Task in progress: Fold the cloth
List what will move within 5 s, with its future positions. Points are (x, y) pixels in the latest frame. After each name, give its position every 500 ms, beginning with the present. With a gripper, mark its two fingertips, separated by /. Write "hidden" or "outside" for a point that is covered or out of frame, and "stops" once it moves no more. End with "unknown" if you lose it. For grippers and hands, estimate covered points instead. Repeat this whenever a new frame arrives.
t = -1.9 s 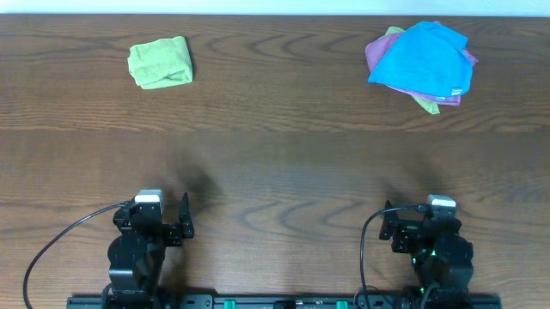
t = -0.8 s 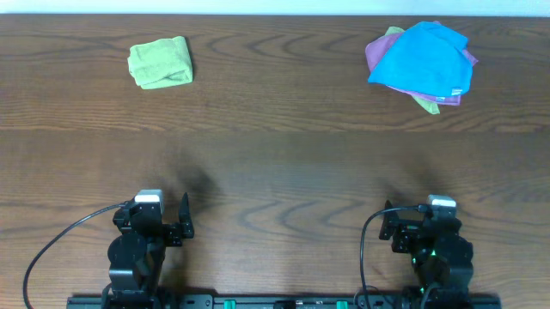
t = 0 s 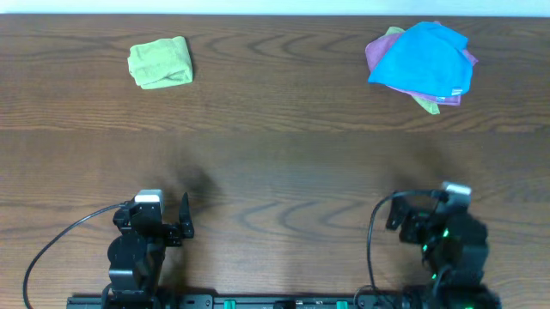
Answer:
blue cloth: (424, 61) (424, 61) (424, 61) (424, 61) (430, 61) (437, 82) (337, 149) (315, 158) (294, 167) (285, 171) (285, 171)
robot's left gripper: (140, 193)/(183, 191) (139, 193)/(183, 191) (139, 193)/(183, 191) (139, 193)/(183, 191) (139, 193)/(183, 191) (139, 193)/(183, 191) (139, 193)/(183, 191) (139, 193)/(183, 191) (139, 193)/(183, 191) (157, 188)/(197, 188) (203, 179)/(228, 162)
robot's right gripper: (396, 192)/(439, 201) (432, 90)/(476, 108) (430, 58)/(467, 73) (429, 59)/(455, 69) (445, 61)/(445, 61) (441, 68)/(441, 68) (342, 136)/(342, 136) (283, 158)/(288, 153) (322, 136)/(362, 123) (341, 143)/(375, 140) (338, 142)/(371, 140)

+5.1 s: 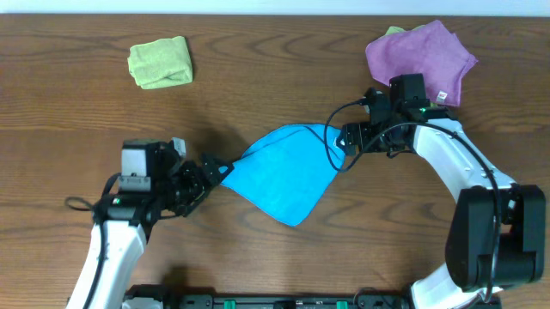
blue cloth: (285, 171) (285, 171) (285, 171) (285, 171) (287, 171) (289, 171) (292, 172) (290, 164) (287, 142) (286, 107) (292, 72)
robot's left gripper: (208, 186)/(230, 163) (252, 201)/(275, 176) (276, 220)/(299, 194) (284, 224)/(306, 198) (295, 211)/(296, 210) (299, 214)/(299, 213) (300, 215)/(301, 215) (297, 211)/(297, 210) (291, 181)/(291, 180) (258, 63)/(258, 63) (249, 28)/(249, 28)
robot's right gripper: (338, 142)/(371, 140) (337, 142)/(371, 139) (337, 141)/(371, 139) (337, 141)/(371, 139) (337, 142)/(371, 139) (336, 130)/(369, 127) (330, 140)/(355, 138) (323, 139)/(342, 137) (337, 150)/(337, 150) (355, 79)/(355, 79) (360, 51)/(360, 51)

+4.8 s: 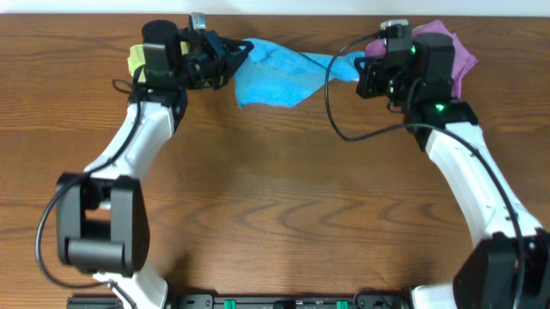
blue cloth: (289, 74) (296, 70) (295, 91) (290, 127) (290, 153) (289, 134) (288, 124) stops
robot's left gripper: (250, 42)/(250, 41) (249, 9)/(249, 9) (237, 97)/(237, 97) (235, 165)/(235, 165) (237, 200)/(237, 199) (236, 138)/(236, 137) (231, 107)/(231, 107) (232, 106)/(233, 105) (218, 106)/(229, 95) (243, 90)/(243, 90) (245, 109)/(245, 108)
robot's right gripper: (356, 58)/(356, 58) (361, 51)/(361, 51) (353, 118)/(353, 118) (350, 158)/(350, 158) (350, 187)/(350, 187) (350, 126)/(350, 126) (342, 114)/(342, 114) (342, 106)/(342, 106) (337, 109)/(360, 106) (357, 101)/(388, 114) (347, 111)/(370, 130)

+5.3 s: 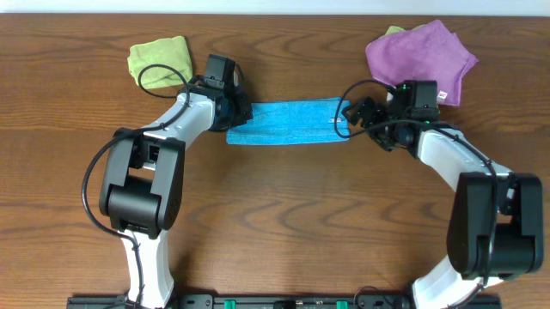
blue cloth: (288, 122) (287, 122) (286, 121) (280, 120) (272, 119) (265, 118) (262, 118) (259, 118) stops
robot's left gripper: (245, 115)/(245, 114) (245, 114)/(245, 114) (244, 114)/(245, 114) (244, 114)/(245, 114) (245, 113)/(245, 113) (242, 100)/(243, 99) (216, 80)/(217, 80) (194, 68)/(195, 68) (183, 63)/(184, 63) (160, 72)/(182, 59) (165, 96)/(195, 74)
robot's right gripper: (343, 111)/(366, 130) (330, 116)/(352, 134) (328, 115)/(337, 122) (330, 104)/(330, 104) (291, 98)/(291, 98) (274, 104)/(274, 104) (258, 107)/(258, 107) (245, 114)/(245, 114) (226, 124)/(238, 122) (238, 107)/(255, 104) (322, 86)/(355, 87)

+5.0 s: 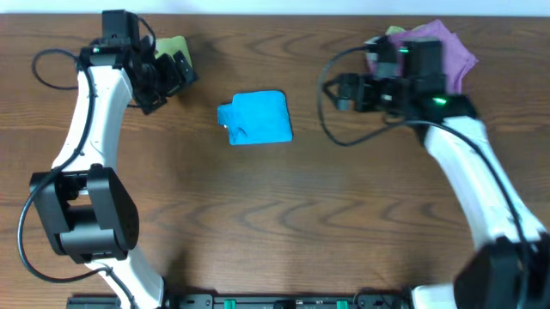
blue cloth: (257, 118) (257, 118) (257, 118) (253, 112) (221, 86) (189, 59) (163, 40) (159, 48) stops
robot's left gripper: (168, 99)/(197, 76) (214, 135)/(237, 111) (231, 145)/(252, 120) (244, 132)/(249, 127) (238, 75)/(239, 75) (173, 23)/(173, 23) (154, 44)/(154, 44) (136, 63)/(145, 54) (120, 72)/(146, 50) (101, 50)/(133, 28) (107, 55)/(142, 33)
robot's right gripper: (328, 87)/(361, 88) (383, 146)/(414, 150) (388, 162)/(417, 168) stops

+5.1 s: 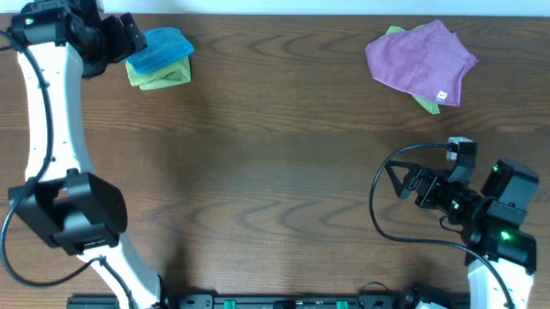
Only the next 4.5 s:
robot's left gripper: (105, 59)/(142, 39) (95, 80)/(137, 64) (101, 168)/(146, 153) (131, 201)/(174, 195) (118, 222)/(163, 211) stops
robot's right gripper: (388, 162)/(417, 168) (388, 162)/(417, 168) (388, 162)/(417, 168) (388, 162)/(417, 168) (388, 162)/(417, 168) (388, 162)/(417, 168) (388, 162)/(417, 168) (384, 168)/(421, 170) (384, 196)/(427, 198) (377, 207)/(420, 204)

